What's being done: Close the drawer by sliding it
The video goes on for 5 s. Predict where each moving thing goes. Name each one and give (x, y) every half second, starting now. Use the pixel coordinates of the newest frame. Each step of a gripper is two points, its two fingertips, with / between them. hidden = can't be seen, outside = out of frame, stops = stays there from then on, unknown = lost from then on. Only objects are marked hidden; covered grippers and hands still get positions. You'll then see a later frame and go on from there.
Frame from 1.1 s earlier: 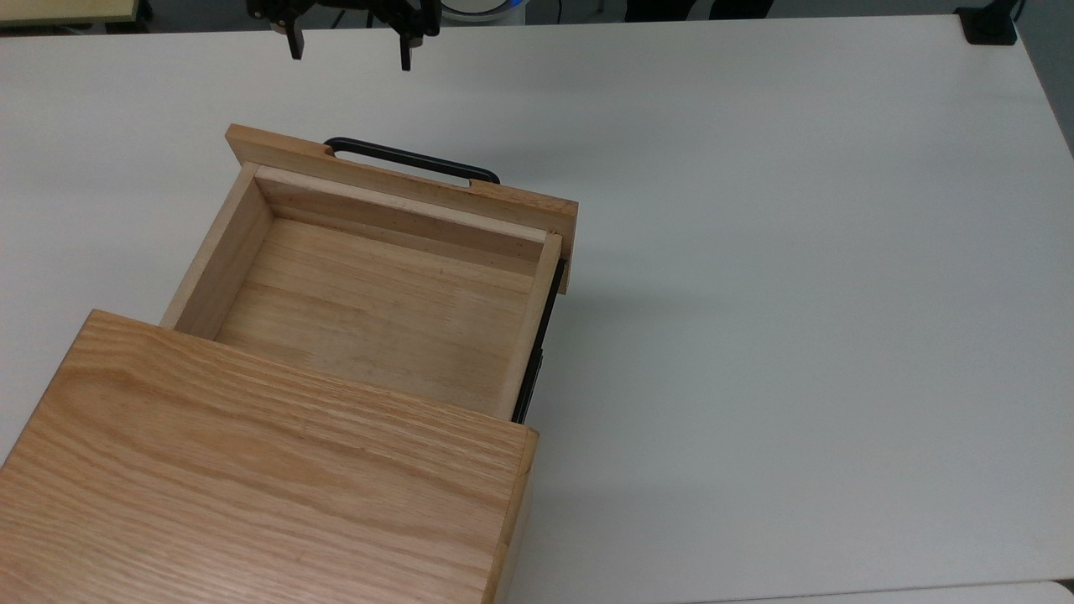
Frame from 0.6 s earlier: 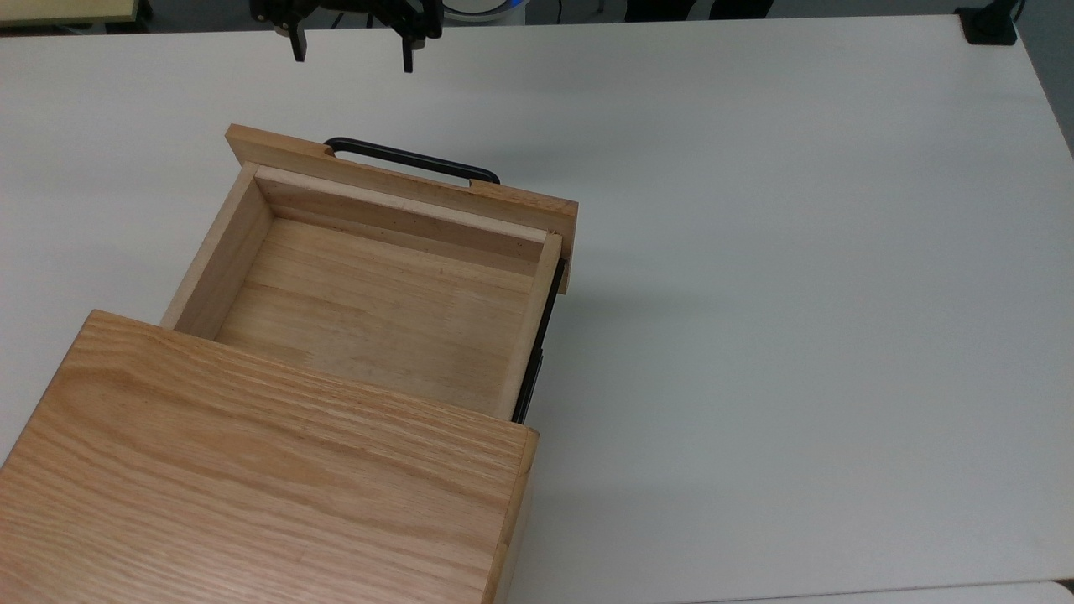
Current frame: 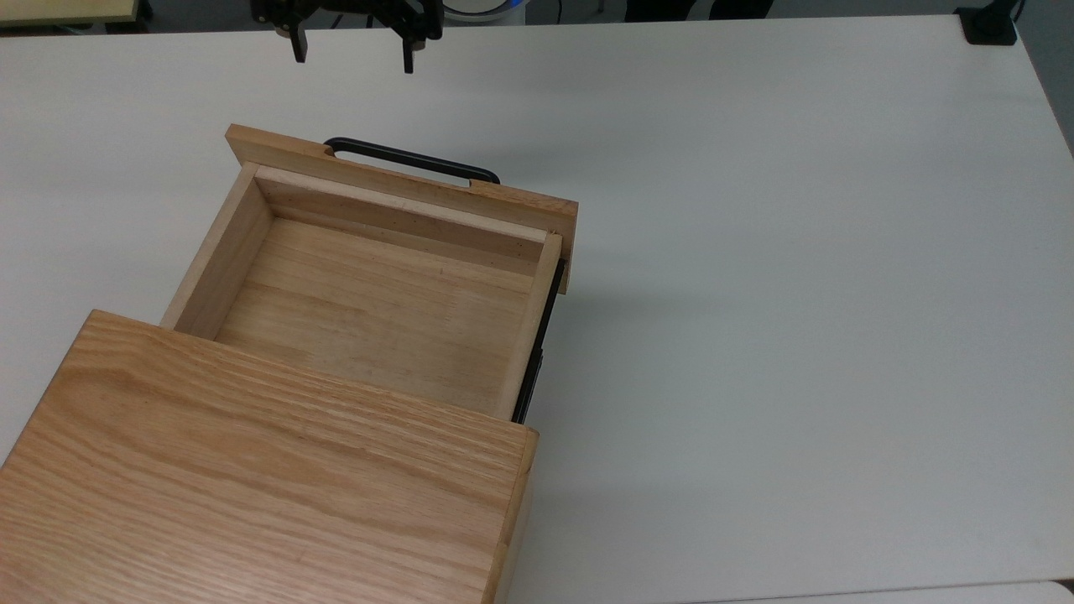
wooden drawer with black handle: (373, 285) (373, 285) (373, 285) (372, 286) (371, 290) (358, 321) (328, 388) (299, 454) (281, 495) stops
gripper: (308, 58)/(406, 68) (313, 66)/(409, 63) (348, 76)/(435, 71) (427, 109)/(433, 110) (428, 156)/(428, 157) (420, 203)/(421, 203) (394, 265)/(394, 265) (356, 312)/(356, 312) (333, 349)/(334, 350) (323, 347)/(324, 348) (351, 259)/(351, 259)

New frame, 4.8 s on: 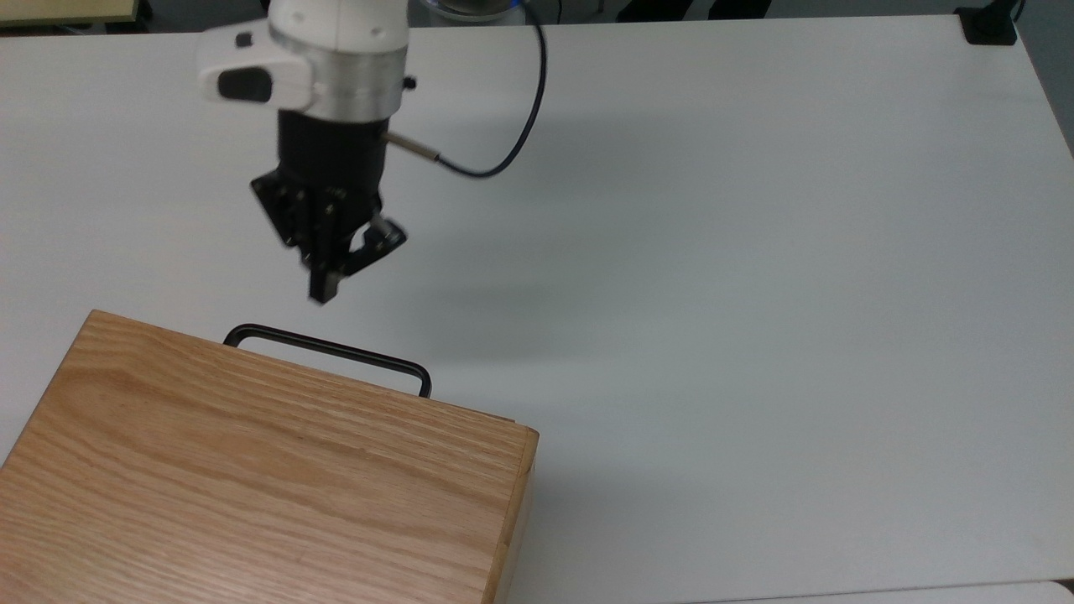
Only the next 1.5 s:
gripper: (322, 298)/(322, 299) (383, 173)/(383, 173) (410, 64)/(420, 65) (351, 55)/(437, 60)

